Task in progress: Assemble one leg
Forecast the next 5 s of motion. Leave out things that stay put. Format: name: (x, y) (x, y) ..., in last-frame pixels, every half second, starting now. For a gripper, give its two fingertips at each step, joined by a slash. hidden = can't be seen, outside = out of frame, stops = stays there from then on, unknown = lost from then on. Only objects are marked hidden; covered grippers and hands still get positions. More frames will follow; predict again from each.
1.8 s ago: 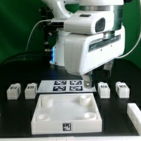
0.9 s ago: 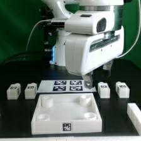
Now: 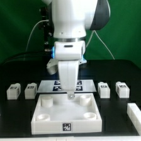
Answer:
white square tabletop: (67, 113) (67, 113) (63, 114) (61, 114) (62, 115) (93, 119) (101, 122) (104, 124) stops
gripper: (71, 98)/(72, 89) (68, 107)/(69, 98) (68, 103)/(68, 101) (68, 103)/(68, 102) (69, 103)/(69, 102) (90, 105)/(90, 105) (100, 110)/(100, 109) (101, 112)/(99, 107) (101, 116)/(98, 104) (101, 116)/(98, 104) (105, 100)/(108, 91)

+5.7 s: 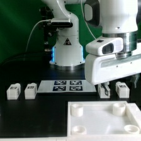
white table leg with tags: (123, 90) (123, 90) (123, 90) (123, 90) (123, 90) (123, 90) (122, 90) (122, 89) (123, 86) (123, 75) (123, 63)
gripper: (112, 95)/(130, 89) (123, 92)/outside (119, 89)/(139, 86) (115, 91)/(134, 88) (116, 91)/(135, 89) (114, 92)/(133, 90) (119, 91)/(128, 90) (120, 91)/(128, 90) (119, 83)/(127, 82) (119, 63)/(129, 62) (119, 64)/(130, 62)

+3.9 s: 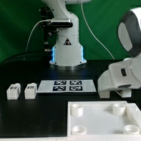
white table leg with tags: (123, 89) (123, 77) (123, 65) (124, 65) (126, 72) (128, 87) (130, 100) (133, 106) (135, 109) (133, 113) (132, 114)
gripper: (120, 89)/(128, 88) (117, 62)/(127, 61) (119, 67)/(130, 66) (117, 54)/(129, 53) (117, 60)/(129, 59) (121, 84)/(135, 83) (122, 89)/(135, 88) (124, 99)/(136, 98) (130, 100)/outside (126, 105)/(137, 103) (125, 107)/(137, 105)

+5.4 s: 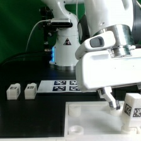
white square tabletop: (102, 124) (102, 124) (102, 124) (102, 124) (102, 123) (104, 123) (104, 122) (104, 123) stops
gripper: (119, 109)/(140, 105) (117, 109)/outside (118, 109)/outside (119, 108)/outside (120, 110)/outside (127, 108)/(139, 104) (126, 108)/(140, 106) (125, 108)/(138, 111) (129, 107)/(137, 112) (123, 105)/outside (122, 107)/outside

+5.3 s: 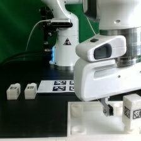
gripper: (112, 114)/(140, 107) (122, 111)/(137, 110) (128, 109)/(140, 113) (125, 107)/outside (125, 105)/outside (114, 112)/outside (123, 110)/(138, 108) (126, 109)/(139, 112) (129, 108)/(137, 114) (129, 106)/(140, 116) (123, 103)/outside

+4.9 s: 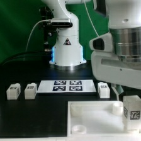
gripper: (125, 102)/outside (118, 109)/outside (126, 108)/outside (127, 108)/(136, 114) (132, 107)/(136, 115) (126, 104)/outside (117, 111)/outside (126, 111)/outside (132, 110)/(140, 115) (134, 108)/(139, 118) (123, 108)/outside

